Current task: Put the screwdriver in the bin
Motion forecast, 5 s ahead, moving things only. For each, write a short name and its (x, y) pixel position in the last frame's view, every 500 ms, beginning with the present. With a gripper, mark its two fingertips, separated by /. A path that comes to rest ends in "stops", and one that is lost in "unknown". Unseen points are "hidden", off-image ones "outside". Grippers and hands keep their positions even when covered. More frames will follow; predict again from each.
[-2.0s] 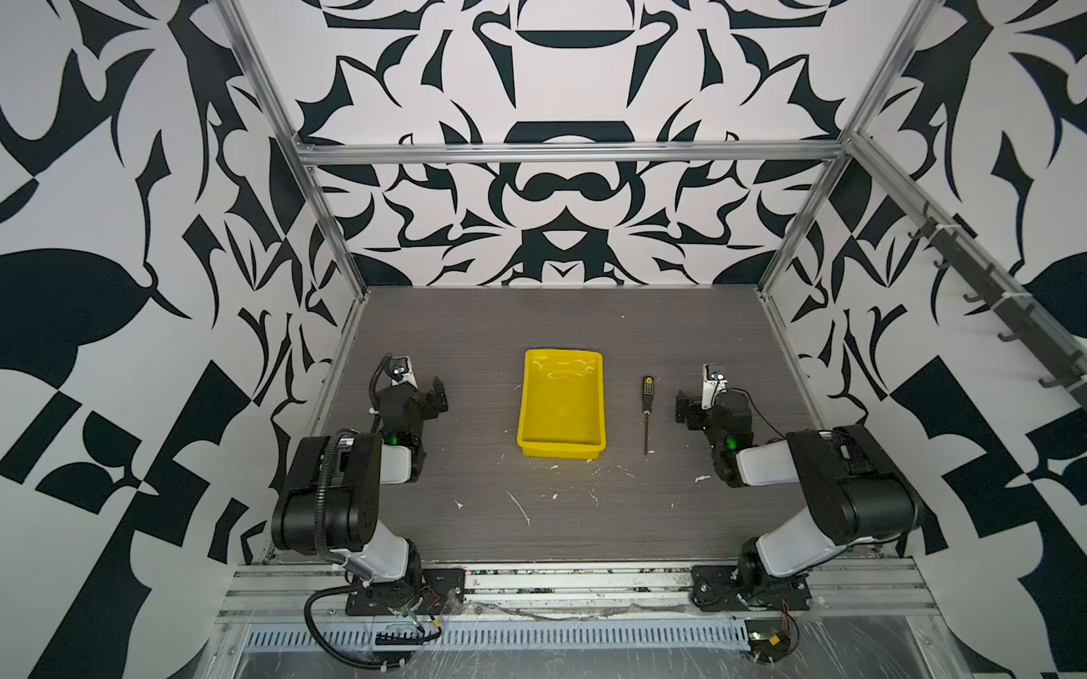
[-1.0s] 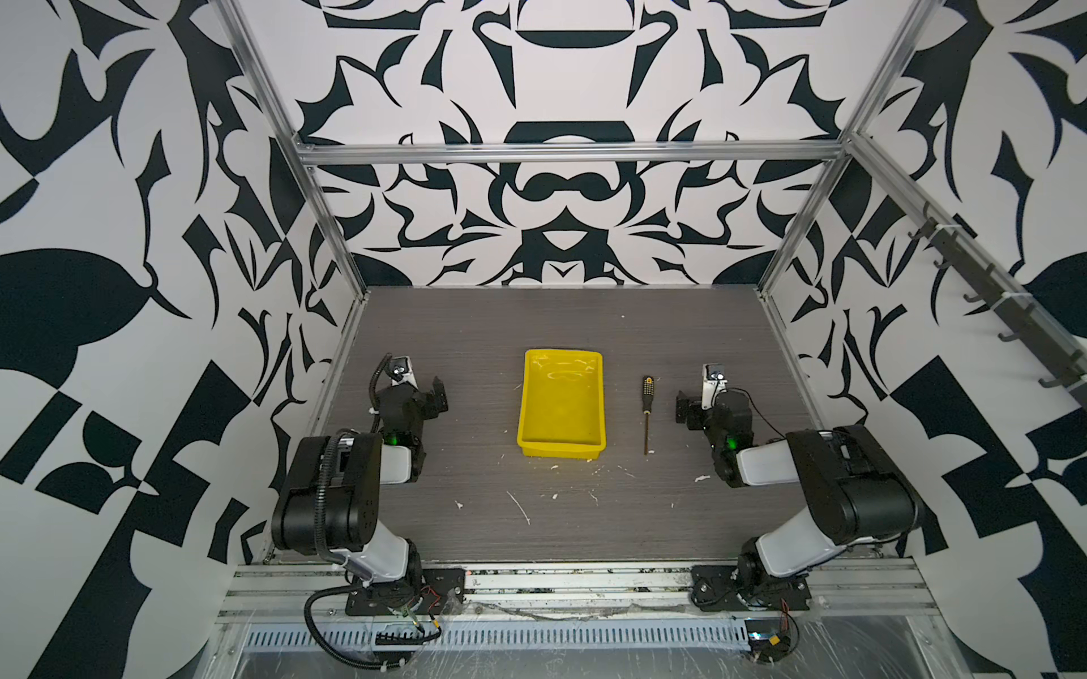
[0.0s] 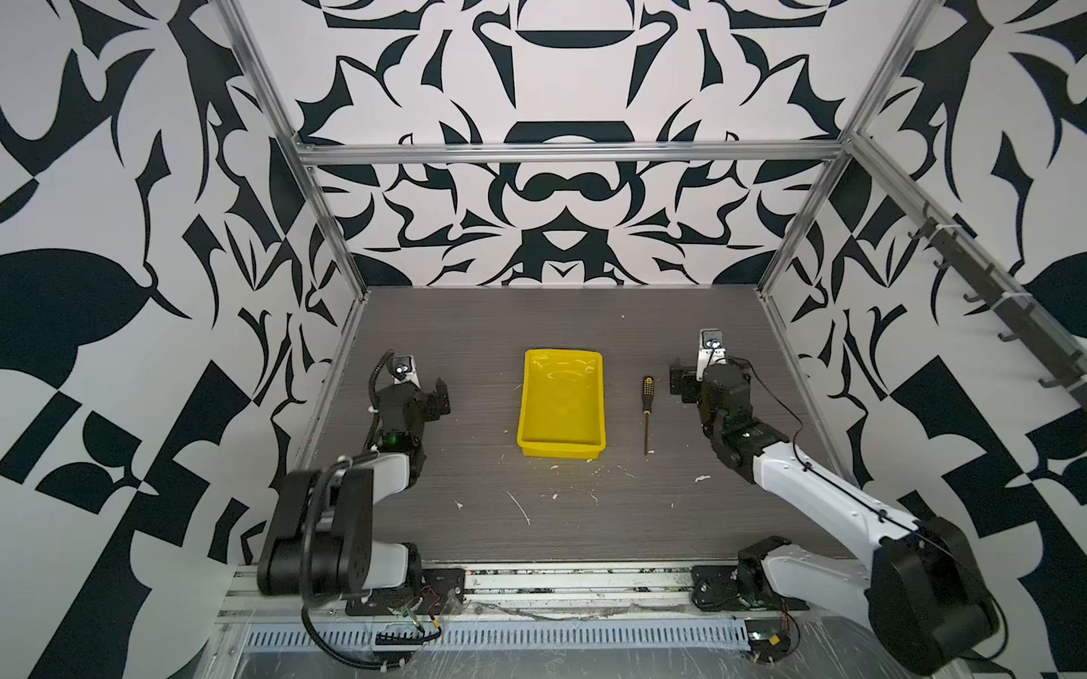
black-handled screwdriver: (647, 412) (647, 412) (647, 412) (647, 412) (647, 412) (647, 412) (656, 412) (656, 412) (649, 412) (647, 414) (613, 407)
left gripper: (394, 377)/(440, 379) (408, 384)/(452, 384) (397, 396)/(435, 398) (388, 414)/(421, 422) (386, 418)/(419, 425) (391, 418)/(423, 426) (392, 418)/(426, 428) stops
right gripper: (673, 363)/(720, 363) (696, 412)/(732, 404) (681, 414)/(713, 402) (660, 413)/(686, 403) (647, 414)/(671, 404) (640, 411)/(661, 404) (644, 412)/(661, 406) (642, 411)/(659, 404) (639, 407)/(656, 404) (635, 409)/(652, 406) (605, 402)/(620, 401)

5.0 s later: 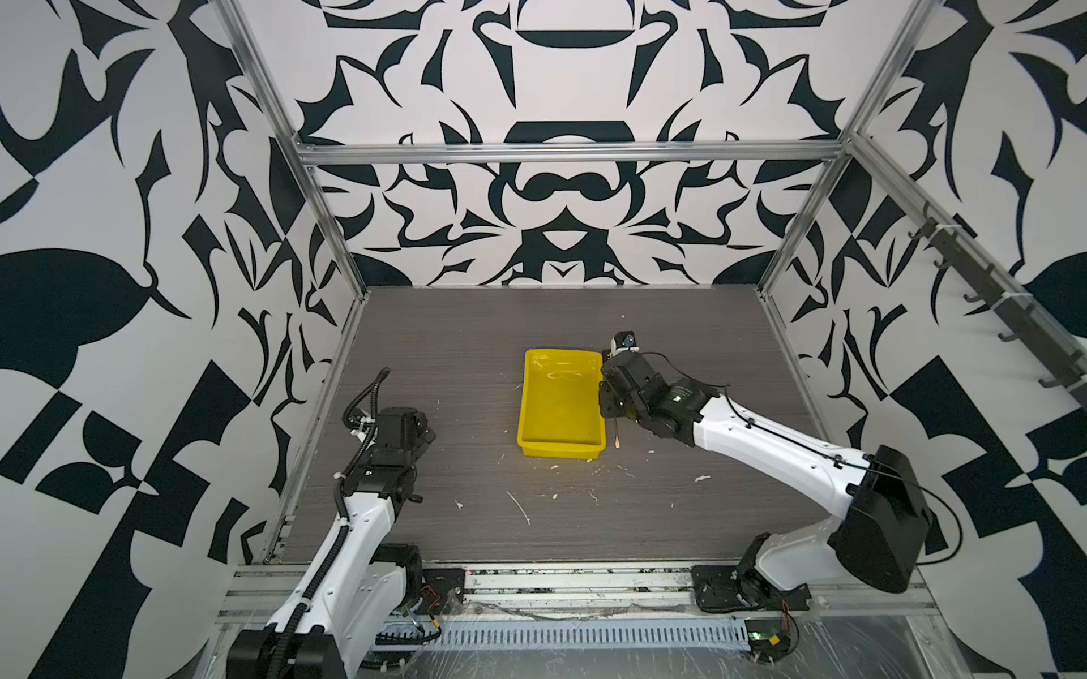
black-handled screwdriver: (613, 407) (569, 397) (547, 402) (548, 400) (553, 405) (558, 414) stops
right gripper: (605, 402)/(620, 401) (562, 390)/(576, 390) (540, 390)/(554, 390) (543, 389)/(557, 394) (547, 390)/(566, 399) (551, 389)/(573, 396) (598, 373)/(624, 376) (690, 367)/(726, 364) (701, 402)/(746, 406) (689, 401)/(739, 402) (686, 395)/(736, 395)

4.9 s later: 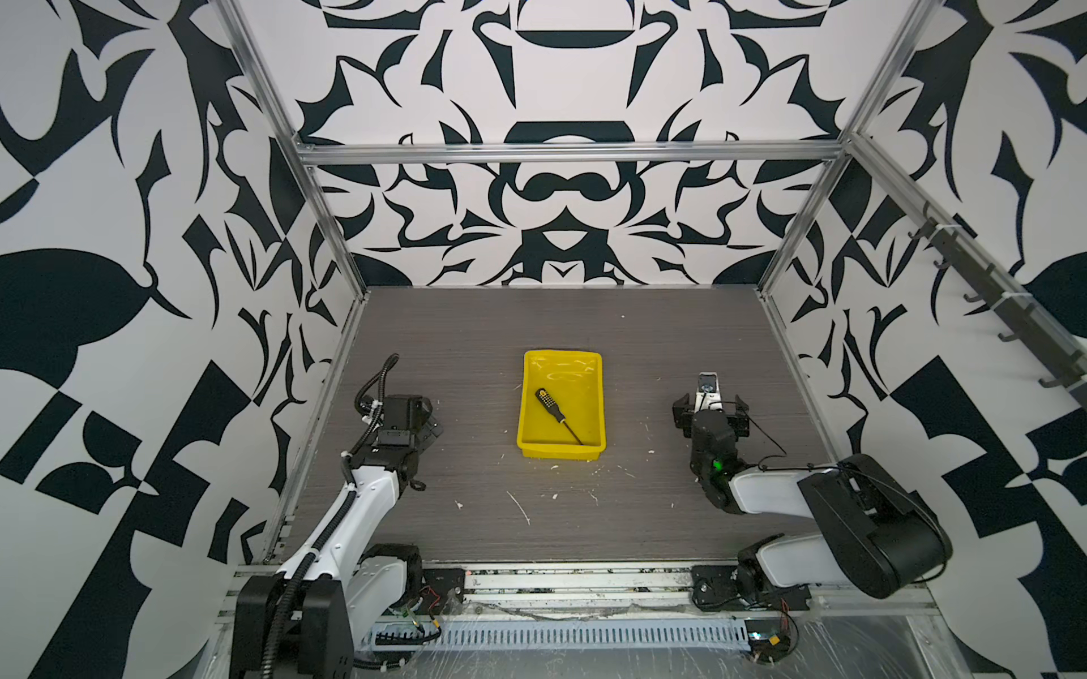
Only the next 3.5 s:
left gripper: (406, 412)/(440, 426) (409, 408)/(443, 423) (400, 404)/(436, 408) (384, 386)/(422, 381) (388, 385)/(431, 382) (395, 392)/(438, 390) (390, 384)/(434, 381) (387, 380)/(431, 377)

